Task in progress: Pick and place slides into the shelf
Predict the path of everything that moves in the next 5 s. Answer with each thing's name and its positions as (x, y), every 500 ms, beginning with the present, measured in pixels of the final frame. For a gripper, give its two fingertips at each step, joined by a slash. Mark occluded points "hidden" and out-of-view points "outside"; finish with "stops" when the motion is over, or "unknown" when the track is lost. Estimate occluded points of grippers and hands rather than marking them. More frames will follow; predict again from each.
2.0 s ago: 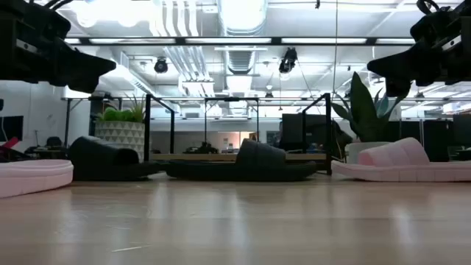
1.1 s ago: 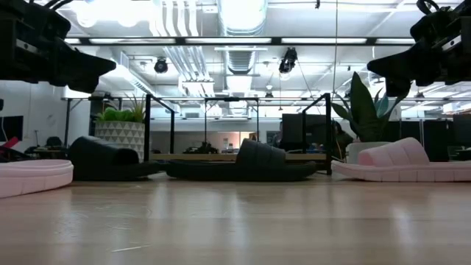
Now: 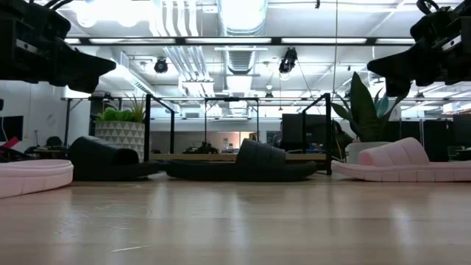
robot's left gripper: (112, 73)/(112, 73) (112, 73)/(112, 73) (112, 73)/(112, 73) (112, 73)/(112, 73) (112, 73)/(112, 73) (112, 73)/(112, 73) (113, 73)/(113, 73) (116, 36)/(115, 35) (126, 12)/(116, 3) (131, 17)/(121, 7) (131, 18)/(120, 6)
robot's right gripper: (368, 66)/(368, 66) (368, 66)/(368, 66) (368, 66)/(368, 66) (368, 67)/(368, 67) (368, 66)/(368, 66) (368, 66)/(368, 66) (368, 65)/(368, 65) (371, 40)/(370, 40) (372, 8)/(364, 18) (341, 33)/(341, 43) (377, 89)/(386, 101)

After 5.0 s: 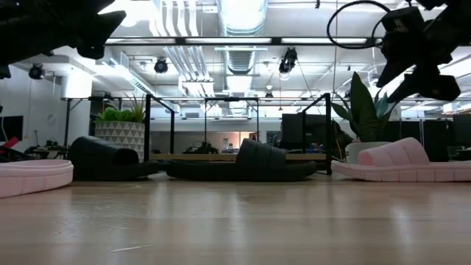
pink slide sandal: (404, 163) (404, 163) (401, 163) (396, 163) (391, 153) (356, 100) (330, 60) (329, 54) (327, 47) (322, 41) (318, 35)
robot's left gripper: (131, 18)/(120, 6) (132, 20)/(122, 8) (132, 20)/(122, 8) (132, 20)/(122, 8) (131, 19)/(122, 8) (139, 17)/(134, 21) (205, 21)/(205, 42) (252, 23)/(250, 49) (279, 32)/(275, 59) (282, 29)/(279, 53) (276, 44)/(276, 46)
robot's right gripper: (377, 89)/(386, 101) (399, 115)/(411, 127) (381, 131)/(393, 145) (373, 136)/(382, 149) (376, 136)/(376, 137) (344, 57)/(344, 57) (319, 37)/(319, 37) (315, 22)/(315, 22) (316, 23)/(316, 24) (316, 22)/(316, 23) (314, 18)/(314, 18)

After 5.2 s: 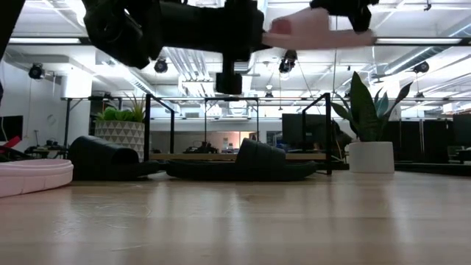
pink slide sandal: (316, 32) (282, 41) (249, 51) (216, 69) (192, 100) (191, 125) (188, 139) (189, 139) (190, 143) stops
robot's left gripper: (268, 40)/(268, 42) (235, 52)/(235, 53) (225, 54)/(225, 55) (189, 66)/(190, 67) (182, 91)/(183, 92) (184, 123)/(184, 124) (176, 135)/(176, 136) (177, 138)/(179, 144) (180, 137)/(182, 150) (187, 116)/(188, 126) (185, 122)/(182, 139)
robot's right gripper: (311, 7)/(311, 12) outside outside outside outside outside outside outside outside outside outside/(296, 2)

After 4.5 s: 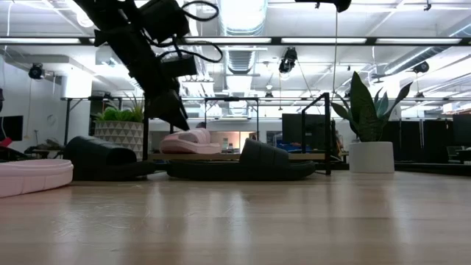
pink slide sandal: (190, 143) (190, 143) (190, 143) (188, 141) (186, 137) (185, 133) (181, 132) (180, 136) (181, 140) stops
robot's left gripper: (187, 116)/(188, 126) (185, 122)/(182, 139) (188, 123)/(187, 135) (186, 129)/(186, 133) (184, 123)/(184, 123) (180, 114)/(180, 114) (173, 114)/(173, 114) (173, 118)/(173, 118) (176, 131)/(177, 135) (180, 130)/(182, 145) (182, 123)/(184, 135)

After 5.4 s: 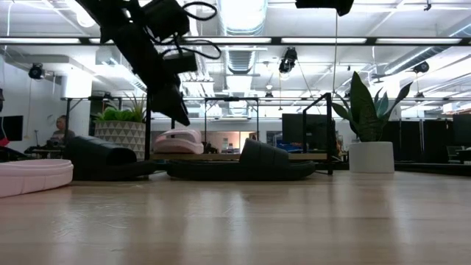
pink slide sandal: (26, 177) (26, 177) (26, 177) (26, 177) (26, 170) (26, 158) (26, 146) (58, 64) (134, 9) (185, 13) (207, 16)
robot's left gripper: (186, 112)/(188, 121) (182, 106)/(181, 100) (105, 96)/(103, 65) (38, 104)/(20, 69) outside outside outside outside outside outside outside
robot's right gripper: outside/(296, 6) outside/(296, 6) (298, 7)/(298, 12) (301, 13)/(301, 18) (302, 16)/(302, 20) (302, 16)/(302, 20) (302, 16)/(302, 20) (302, 16)/(302, 20) outside outside outside

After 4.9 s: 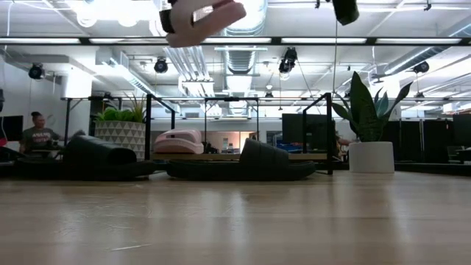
pink slide sandal: (204, 18) (219, 12) (219, 10) (221, 6) (222, 2) (225, 13) (235, 43) (235, 82) (227, 111) (225, 128) (222, 131)
robot's right gripper: outside outside outside outside outside outside (261, 5)/(261, 4) (241, 57)/(241, 57) (228, 94)/(228, 93) (224, 116)/(224, 115) (219, 117)/(219, 116)

